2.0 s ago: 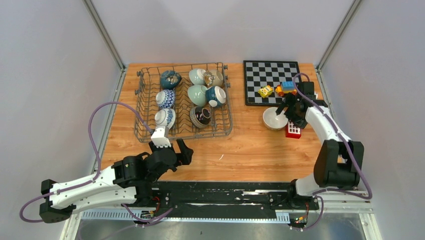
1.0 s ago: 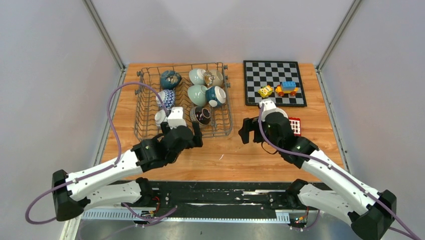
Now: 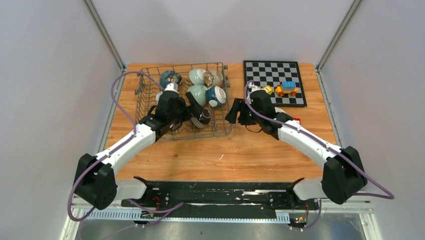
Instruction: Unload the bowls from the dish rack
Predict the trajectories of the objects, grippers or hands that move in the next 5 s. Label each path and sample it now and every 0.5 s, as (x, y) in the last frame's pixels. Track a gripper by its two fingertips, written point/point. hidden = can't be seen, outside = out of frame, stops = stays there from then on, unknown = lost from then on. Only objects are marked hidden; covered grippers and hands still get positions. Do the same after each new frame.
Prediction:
robot's left gripper: (187, 115)/(203, 108) (187, 121)/(198, 114) (188, 121)/(197, 115) (191, 120)/(198, 115) (193, 119)/(198, 115) (195, 117)/(199, 114) (197, 118)/(200, 115) (199, 117)/(202, 115) (202, 115)/(204, 114) (208, 112)/(209, 112) (209, 112)/(209, 112)
robot's right gripper: (226, 117)/(238, 118) (217, 115)/(226, 116) (214, 111)/(219, 112) (210, 110)/(214, 111) (210, 111)/(212, 112) (210, 113)/(212, 114) (210, 113)/(212, 114) (210, 112)/(213, 113) (212, 110)/(215, 111) (214, 111)/(217, 112) (214, 111)/(219, 112)

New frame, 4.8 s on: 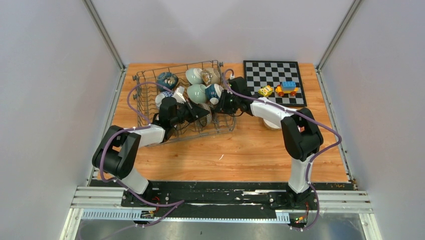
dark patterned bowl with beige interior: (205, 115) (205, 115) (205, 115) (207, 113) (206, 106) (208, 124) (210, 150) (215, 166) (216, 170) stops
robot's left gripper: (209, 112)/(209, 112) (209, 111)/(209, 111) (209, 112)/(209, 112) (210, 112)/(210, 112) (208, 107)/(208, 107) (211, 135)/(211, 135) (210, 165)/(210, 165) (211, 178)/(211, 179) (211, 183)/(211, 183) stops
robot's right gripper: (214, 111)/(217, 112) (215, 109)/(224, 110) (220, 107)/(229, 108) (223, 108)/(232, 109) (232, 103)/(242, 102) (257, 116)/(267, 112) (243, 138)/(252, 131) (225, 153)/(232, 144) (222, 160)/(227, 152) (223, 162)/(227, 156) (225, 160)/(225, 160)

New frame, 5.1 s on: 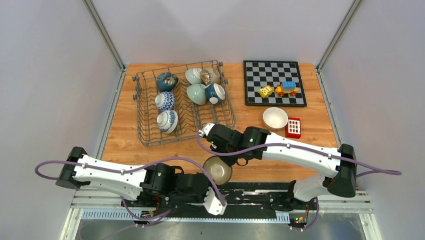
dark patterned bowl with beige interior: (217, 170) (231, 165) (236, 156) (235, 155) (233, 155) (232, 157) (235, 156) (253, 144) (284, 124) (311, 111) (315, 121)
robot's left gripper: (214, 181)/(212, 185) (205, 153)/(216, 174) (214, 143)/(229, 145) (219, 147)/(226, 148) (221, 150)/(221, 150) (221, 153)/(222, 153) (222, 154)/(222, 154) (199, 142)/(218, 145) (189, 144)/(207, 147) (194, 141)/(213, 146) (196, 141)/(214, 146)
robot's right gripper: (225, 159)/(225, 159) (246, 153)/(246, 153) (249, 150)/(249, 150) (247, 149)/(247, 149) (245, 149)/(245, 149) (243, 149)/(248, 148) (244, 151)/(244, 151) (268, 139)/(268, 139) (299, 141)/(299, 141) (324, 125)/(324, 125) (323, 132)/(323, 132)

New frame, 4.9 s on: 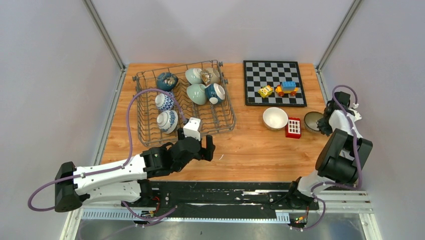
robot's left gripper: (196, 141)/(215, 145) (195, 142)/(214, 146) (194, 142)/(212, 146) (193, 143)/(211, 146) (188, 142)/(207, 143) (177, 130)/(198, 131) (155, 123)/(173, 117) (153, 125)/(162, 119) (151, 126)/(159, 120) (150, 127)/(156, 122) (152, 128)/(157, 124)
robot's right gripper: (323, 132)/(323, 132) (323, 130)/(323, 130) (321, 129)/(322, 131) (319, 123)/(328, 133) (315, 80)/(331, 93) (253, 86)/(276, 84) (207, 130)/(221, 125) (179, 114)/(189, 114) (172, 111)/(181, 112) (172, 114)/(179, 116) (171, 116)/(176, 118)

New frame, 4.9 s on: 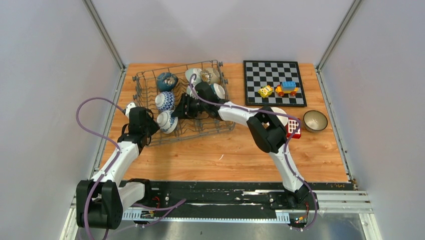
white bowl with blue floral pattern: (167, 121) (166, 121) (164, 120) (163, 119) (161, 118) (158, 119) (155, 120) (158, 120) (171, 119) (184, 118) (205, 124)
robot's left gripper: (152, 128)/(157, 124) (153, 127)/(157, 124) (153, 128)/(157, 124) (153, 128)/(158, 125) (153, 128)/(157, 124) (148, 127)/(152, 124) (140, 122)/(146, 117) (136, 112)/(145, 103) (132, 108)/(147, 97) (132, 105)/(150, 95) (154, 102)/(172, 95)
robot's right gripper: (171, 116)/(177, 118) (170, 116)/(173, 118) (168, 121)/(170, 122) (166, 119)/(166, 119) (164, 118)/(164, 118) (161, 118)/(161, 118) (158, 119)/(158, 119) (155, 119)/(155, 119) (158, 119)/(158, 119) (178, 114)/(178, 114) (207, 119)/(207, 119)

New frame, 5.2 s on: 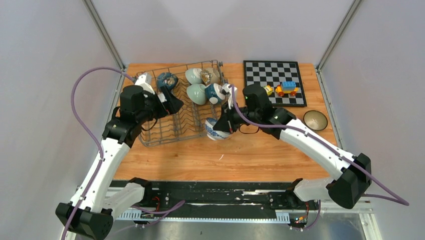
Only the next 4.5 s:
white bowl with blue floral pattern: (217, 129) (221, 139) (224, 144) hidden (226, 150) (224, 152) (222, 154) (221, 156) stops
robot's left gripper: (166, 107)/(183, 102) (171, 117)/(187, 111) (185, 136)/(201, 134) (188, 139)/(202, 137) (195, 143)/(208, 142) (199, 139)/(213, 144) (199, 133)/(213, 145) (206, 139)/(214, 149) (210, 142)/(214, 148) (215, 148)/(216, 148)
robot's right gripper: (213, 128)/(213, 128) (217, 138)/(217, 138) (219, 147)/(219, 147) (224, 155)/(224, 155) (223, 162)/(223, 162) (222, 166)/(222, 166) (222, 170)/(222, 170) stops

